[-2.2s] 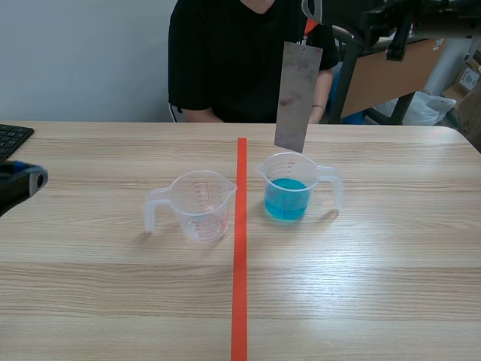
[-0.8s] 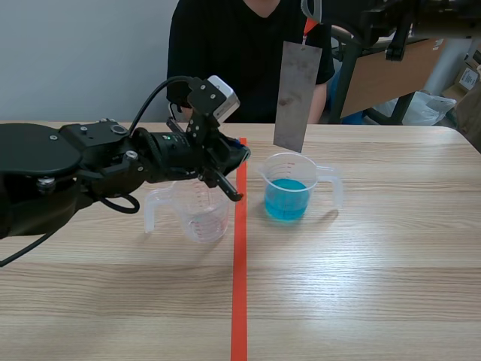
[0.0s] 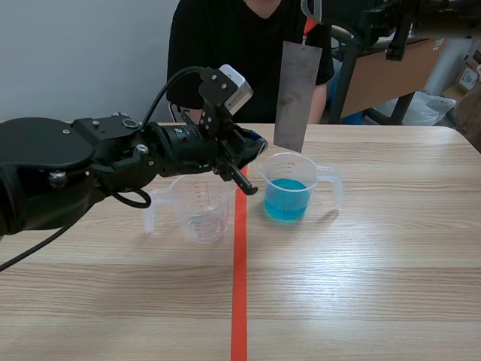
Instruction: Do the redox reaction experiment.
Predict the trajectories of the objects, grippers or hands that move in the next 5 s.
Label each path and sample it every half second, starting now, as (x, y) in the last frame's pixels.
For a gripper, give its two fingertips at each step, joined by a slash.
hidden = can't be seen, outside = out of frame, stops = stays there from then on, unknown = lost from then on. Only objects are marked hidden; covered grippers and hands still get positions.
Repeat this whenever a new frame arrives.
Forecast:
metal plate with red clip: (297, 92) (297, 92) (297, 92) (296, 92) (296, 91) (296, 90) (288, 88) (249, 80) (211, 101) (185, 115) (182, 121)
robot's left gripper: (260, 140)/(260, 140) (263, 134)/(263, 134) (263, 134)/(263, 134) (263, 134)/(263, 134) (224, 140)/(224, 140) (36, 202)/(36, 202) outside outside outside outside outside
robot's right gripper: (310, 2)/(311, 2) (310, 2)/(311, 2) (310, 2)/(311, 2) (310, 0)/outside outside outside outside outside (194, 20)/(195, 19) (175, 24)/(176, 23) (176, 42)/(177, 41)

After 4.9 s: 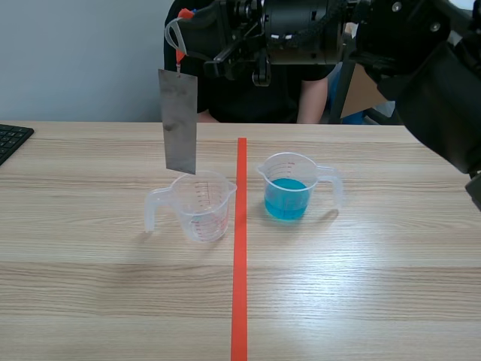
metal plate with red clip: (179, 116) (193, 139) (206, 163) (207, 177) (196, 194) (190, 209) stops
robot's left gripper: outside outside outside outside outside outside outside outside outside (12, 91)/(78, 135) (44, 99)/(108, 140)
robot's right gripper: (173, 33)/(175, 32) (188, 66)/(189, 65) (196, 104)/(197, 103) (202, 125)/(203, 124) (171, 148)/(197, 119) (78, 128)/(128, 87) (147, 122)/(194, 83) (247, 166)/(297, 107) (284, 252)/(335, 177) (286, 252)/(337, 177) (289, 257)/(338, 183)

